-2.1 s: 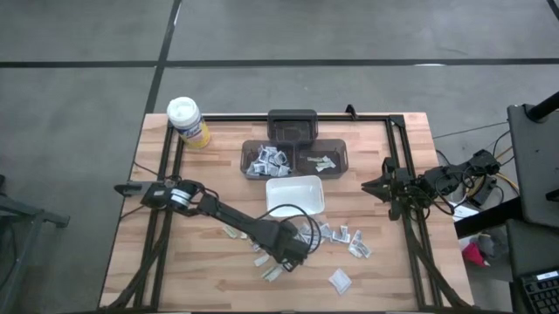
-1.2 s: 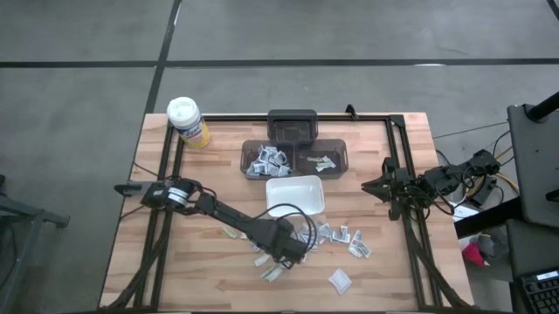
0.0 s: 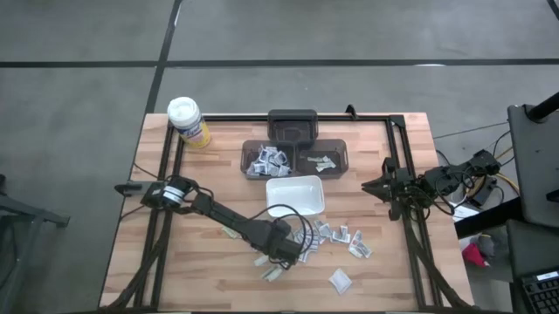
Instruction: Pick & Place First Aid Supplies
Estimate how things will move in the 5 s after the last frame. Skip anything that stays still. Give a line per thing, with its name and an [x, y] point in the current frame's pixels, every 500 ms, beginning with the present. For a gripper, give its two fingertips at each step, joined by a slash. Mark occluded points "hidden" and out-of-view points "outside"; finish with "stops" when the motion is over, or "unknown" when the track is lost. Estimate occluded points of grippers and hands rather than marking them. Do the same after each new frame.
small white sachet: hidden hidden hidden [293, 232] [293, 217] [288, 178] [283, 154] [277, 154] [273, 155] stops
robot's left gripper: [274, 246]/[274, 246] [276, 241]/[276, 241] [277, 239]/[277, 239] [279, 237]/[279, 237] [287, 213]/[287, 213] [283, 169]/[283, 169] [268, 143]/[268, 143] [265, 140]/[265, 140] [264, 151]/[264, 151] [261, 161]/[261, 161] [260, 161]/[262, 162]

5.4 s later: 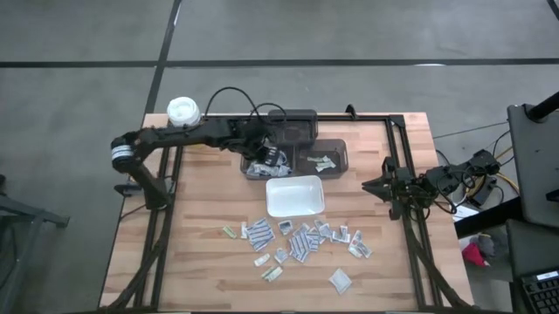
robot's left gripper: [263, 156]/[267, 158] [267, 183]/[270, 186] [276, 235]/[279, 239] [280, 259]/[284, 261] stops

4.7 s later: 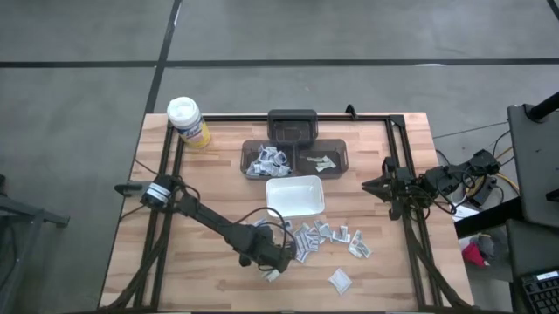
robot's left gripper: [274, 259]/[279, 259] [278, 259]/[283, 259] [275, 257]/[280, 256] [274, 256]/[278, 255] [277, 257]/[281, 256] [276, 253]/[281, 253] [274, 252]/[276, 252] [273, 254]/[273, 254] [265, 248]/[265, 248] [271, 245]/[271, 245] [269, 245]/[273, 245]

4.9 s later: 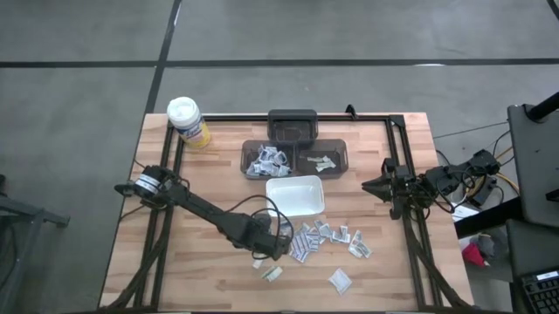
robot's left gripper: [270, 245]/[272, 245] [266, 245]/[273, 245] [267, 249]/[274, 249] [269, 249]/[275, 249] [270, 248]/[277, 248] [275, 246]/[276, 246] [276, 222]/[276, 222] [264, 169]/[264, 169] [258, 141]/[258, 141] [257, 157]/[257, 157] [255, 161]/[255, 161]

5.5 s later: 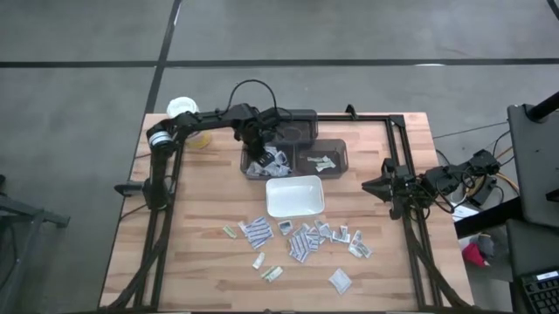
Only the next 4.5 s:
robot's left gripper: [257, 161]/[257, 161] [254, 154]/[257, 158] [249, 144]/[255, 151] [264, 173]/[272, 178] [273, 216]/[282, 221] [291, 237]/[298, 244] [287, 229]/[293, 238] [285, 230]/[291, 239] [284, 228]/[292, 235] [283, 228]/[291, 234]

